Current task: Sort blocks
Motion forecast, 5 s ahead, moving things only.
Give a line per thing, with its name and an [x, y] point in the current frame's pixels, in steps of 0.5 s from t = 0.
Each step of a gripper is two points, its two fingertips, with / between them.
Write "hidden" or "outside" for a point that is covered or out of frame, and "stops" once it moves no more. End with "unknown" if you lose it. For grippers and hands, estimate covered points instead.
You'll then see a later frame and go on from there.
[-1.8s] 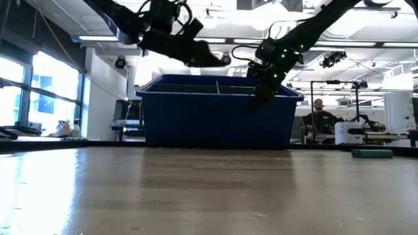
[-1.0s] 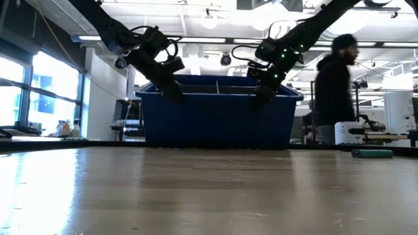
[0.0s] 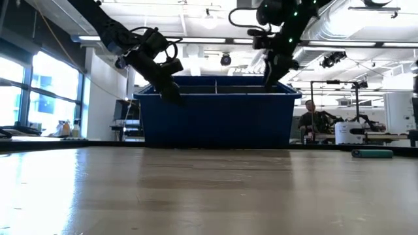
teal cylindrical block: [372, 153] [372, 153] [372, 153] [372, 153] [360, 150] [261, 97] [203, 67] [200, 72] [203, 79] [204, 80] hidden
robot's right gripper: [263, 97]/[260, 93] [345, 134]/[338, 136] [372, 160]/[358, 156] [375, 171]/[361, 168] [369, 169]/[361, 168] [242, 109]/[240, 108] [197, 66]/[199, 65] [197, 72]/[199, 71] [201, 84]/[203, 83] [203, 85]/[206, 85] [203, 81]/[209, 81]

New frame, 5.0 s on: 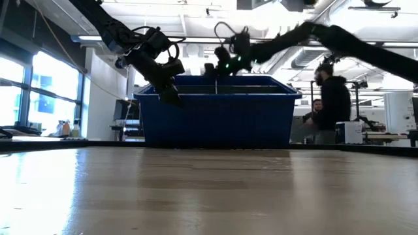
robot's left gripper: [180, 102]/[183, 107] [181, 102]/[183, 107] [181, 102]/[183, 107] [181, 102]/[183, 107] [181, 102]/[183, 107] [181, 102]/[183, 107] [182, 101]/[184, 107] [182, 97]/[185, 104] [182, 92]/[184, 99] [185, 84]/[186, 93] [185, 83]/[185, 86]
robot's right gripper: [203, 81]/[209, 81] [238, 60]/[239, 60] [259, 92]/[258, 93] [256, 104]/[255, 99] [247, 101]/[247, 98] [245, 113]/[244, 110] [247, 123]/[247, 120] [248, 124]/[248, 123] [248, 117]/[248, 116] [250, 113]/[250, 111] [248, 113]/[247, 111]

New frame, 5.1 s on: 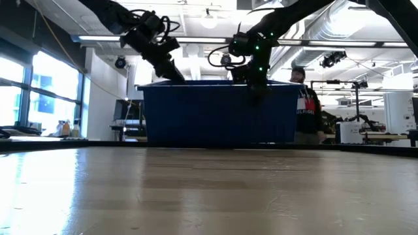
blue plastic bin: [220, 113] [220, 112] [220, 112] [221, 112] [222, 111] [223, 106] [226, 106] [226, 113] stops
robot's left gripper: [184, 81]/[185, 83] [182, 89]/[182, 91] [183, 92]/[183, 94] [174, 105]/[174, 107] [176, 105]/[175, 106] [177, 87]/[177, 87] [172, 85]/[172, 85] [160, 86]/[159, 87] [179, 56]/[180, 57] [173, 92]/[173, 94] [165, 81]/[165, 81]
robot's right gripper: [247, 113]/[247, 111] [246, 115]/[245, 114] [256, 111]/[254, 108] [272, 110]/[271, 109] [274, 111]/[274, 111] [274, 96]/[273, 95] [284, 91]/[283, 92] [287, 87]/[285, 89] [259, 66]/[259, 67] [255, 100]/[255, 99] [247, 87]/[247, 85]

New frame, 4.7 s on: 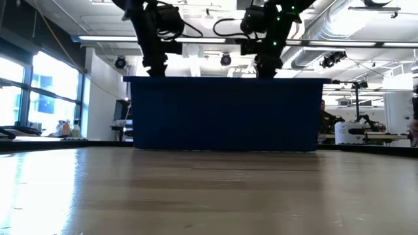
robot's left gripper: [165, 90]/[165, 92] [164, 70]/[166, 70] [126, 48]/[134, 51] [109, 83]/[112, 85] [105, 85]/[106, 86] [121, 88]/[121, 88] [124, 66]/[125, 67] [109, 32]/[110, 32] [128, 8]/[128, 8] outside outside
robot's right gripper: [254, 100]/[253, 99] [245, 68]/[247, 67] [249, 39]/[251, 41] [247, 39]/[249, 40] [252, 46]/[254, 47] [257, 50]/[258, 50] [258, 52]/[259, 52] [254, 48]/[255, 49] [250, 45]/[251, 45] stops

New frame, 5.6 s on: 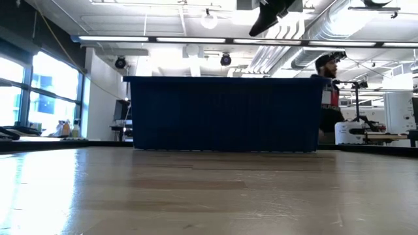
robot's right gripper: [248, 44]/[250, 45] [244, 40]/[246, 41] [229, 19]/[232, 20] [235, 27]/[239, 27] [236, 28]/[242, 31] [226, 19]/[233, 25] [199, 25]/[205, 34] [196, 23]/[202, 32] stops

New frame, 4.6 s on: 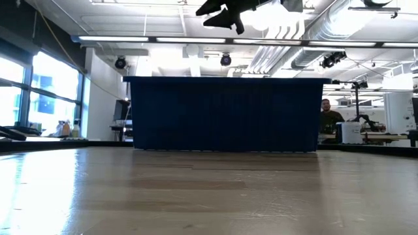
robot's left gripper: outside outside outside outside outside outside outside [24, 7]/[24, 7] [0, 21]/[0, 21] outside [14, 54]/[14, 54]

